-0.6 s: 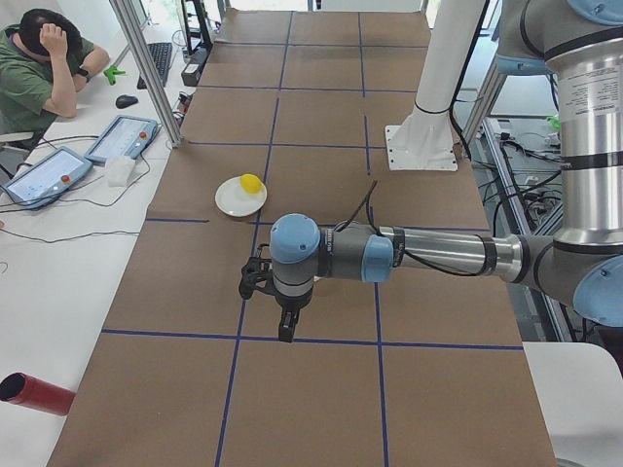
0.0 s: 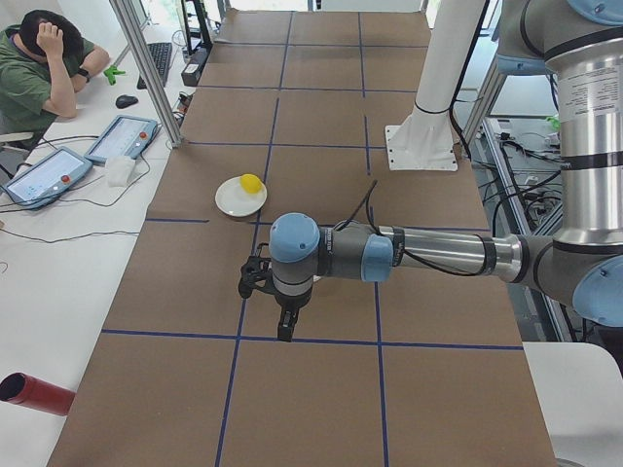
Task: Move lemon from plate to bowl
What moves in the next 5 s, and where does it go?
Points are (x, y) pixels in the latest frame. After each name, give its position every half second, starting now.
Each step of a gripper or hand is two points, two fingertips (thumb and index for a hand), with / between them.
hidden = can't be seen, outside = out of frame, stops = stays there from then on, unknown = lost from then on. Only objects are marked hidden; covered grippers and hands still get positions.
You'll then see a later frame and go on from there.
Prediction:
black robot gripper: (284, 341)/(287, 329) (256, 293)/(255, 283) (228, 246)/(223, 237) (225, 222)/(220, 215) (231, 207)/(226, 200) (237, 192)/(232, 185) (242, 188)/(237, 181) (246, 190)/(240, 183) (248, 191)/(243, 183) (250, 192)/(246, 183) (251, 193)/(248, 182)
human hand on the left: (40, 39)/(42, 23) (39, 39)/(41, 24) (37, 40)/(41, 24) (37, 40)/(40, 24) (36, 40)/(40, 24) (35, 40)/(39, 24) (35, 40)/(39, 24) (34, 40)/(38, 24) (32, 40)/(36, 24) (29, 40)/(32, 23) (26, 40)/(29, 23)

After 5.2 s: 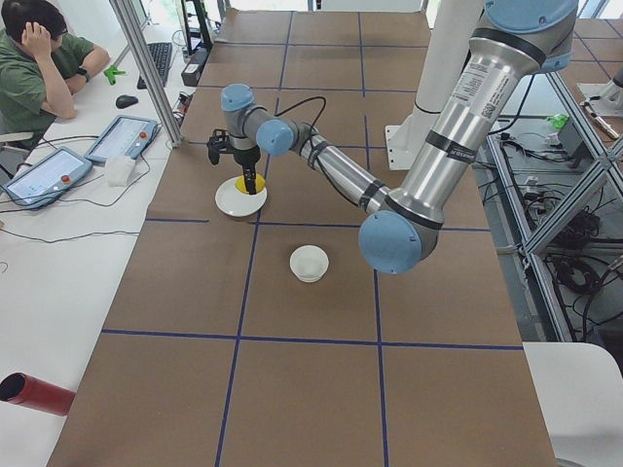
yellow lemon: (250, 184) (285, 226) (296, 243) (304, 257) (309, 263) (311, 266) (311, 267) (311, 267) hidden hidden hidden
black robot gripper: (252, 194)/(249, 182) (288, 237)/(286, 224) (300, 254)/(299, 241) (309, 267)/(307, 255) (310, 271)/(308, 259) (305, 270)/(305, 257) (296, 289)/(297, 277) (285, 319)/(288, 308) (306, 357)/(308, 345) (304, 361)/(307, 348) (298, 358)/(302, 345)
human hand on the left: (24, 40)/(27, 22) (21, 40)/(25, 24) (19, 40)/(23, 25) (18, 40)/(21, 27) (17, 40)/(19, 28) (15, 40)/(17, 29) (21, 41)/(25, 30) (31, 43)/(39, 32) (59, 56)/(72, 53) (67, 58)/(80, 57) (70, 57)/(83, 57)

